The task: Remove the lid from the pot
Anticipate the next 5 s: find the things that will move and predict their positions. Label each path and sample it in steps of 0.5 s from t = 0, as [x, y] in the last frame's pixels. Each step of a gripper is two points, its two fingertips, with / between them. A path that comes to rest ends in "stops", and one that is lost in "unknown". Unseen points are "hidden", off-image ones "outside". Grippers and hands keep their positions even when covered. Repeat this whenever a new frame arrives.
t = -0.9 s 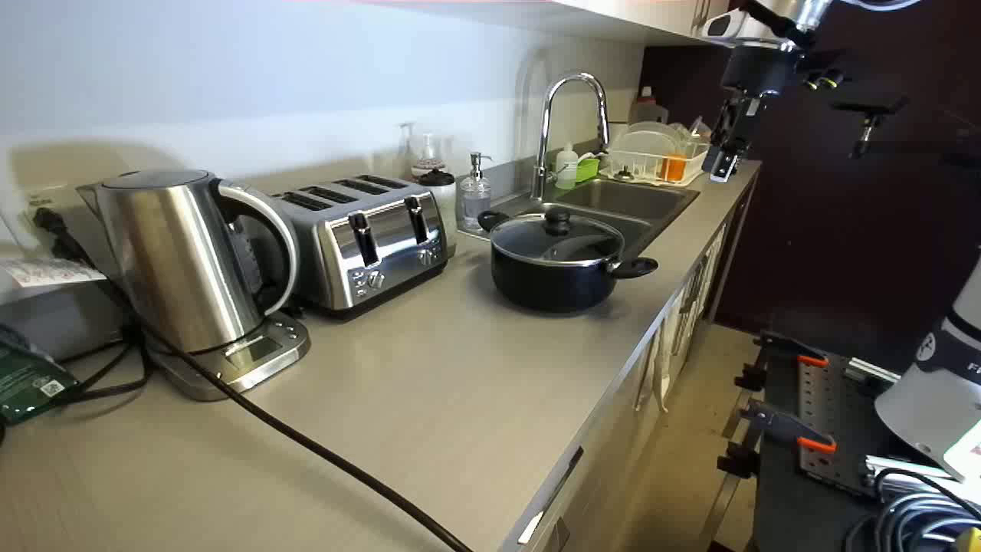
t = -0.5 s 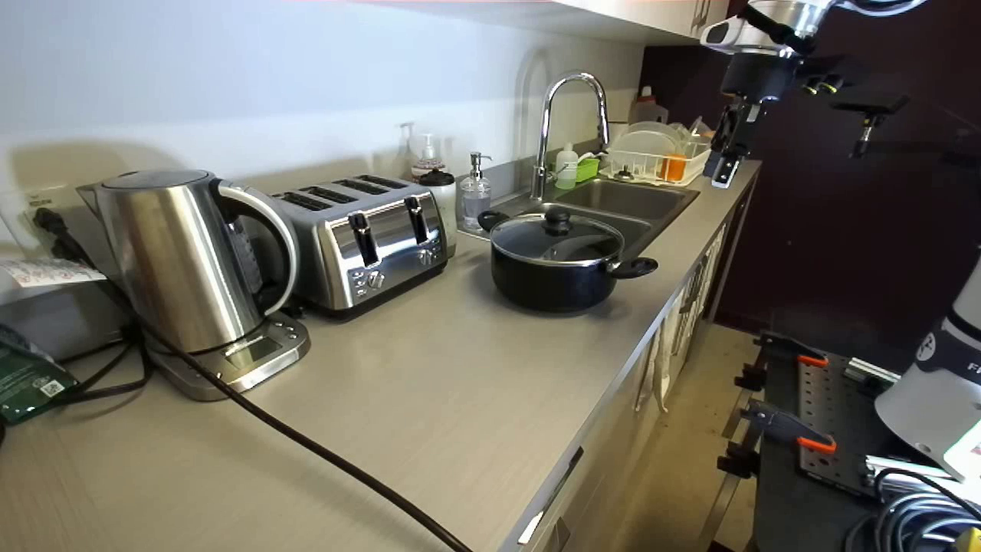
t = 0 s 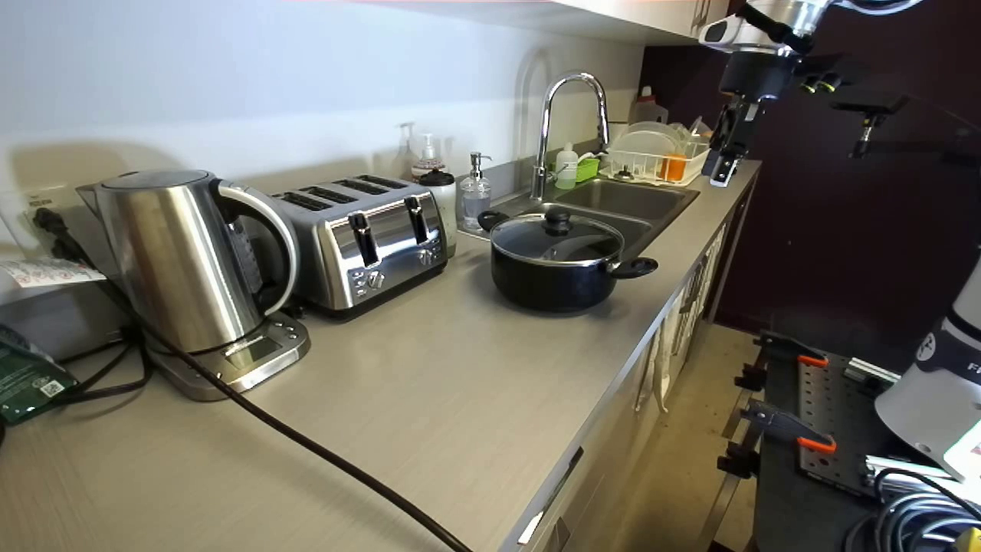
glass pot lid with black knob: [556, 238] [556, 238] [556, 238] [556, 238] [556, 238] [556, 238] [556, 238] [556, 238] [554, 231] [556, 223] [554, 259]
black two-finger robot gripper: [717, 186]/[707, 173] [689, 198]/[681, 185] [646, 210]/[645, 194] [607, 220]/[611, 202] [577, 226]/[580, 210] [556, 230]/[559, 216] [555, 229]/[557, 218] [553, 229]/[555, 221] [553, 221]/[553, 213] [559, 209]/[557, 203] [556, 246]/[549, 237]

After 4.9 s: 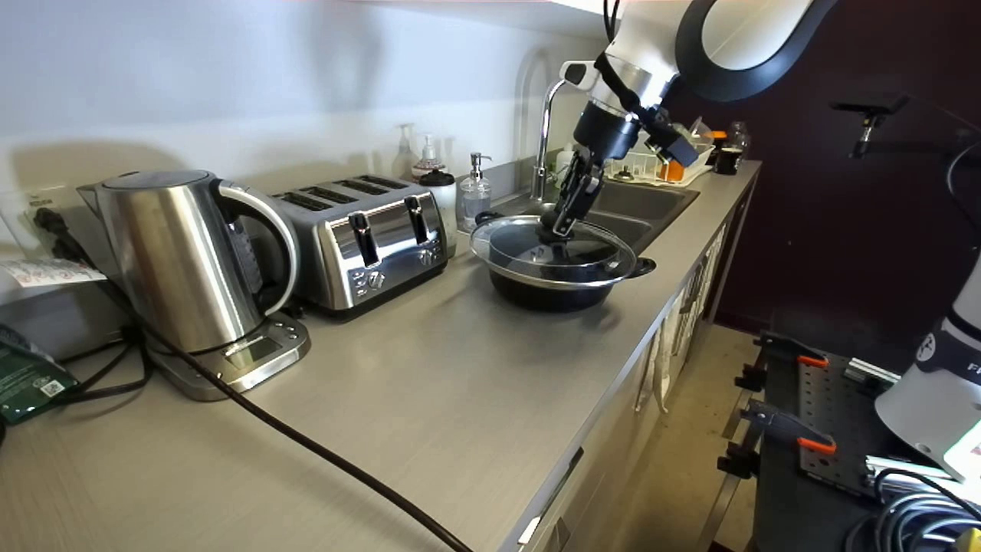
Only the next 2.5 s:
glass pot lid with black knob: [553, 251] [558, 308] [561, 361] [540, 385] [509, 394] [494, 396]
black two-finger robot gripper: [555, 239]/[549, 230] [561, 292]/[551, 279] [565, 342]/[551, 325] [542, 368]/[531, 352] [513, 377]/[504, 361] [498, 379]/[489, 363]

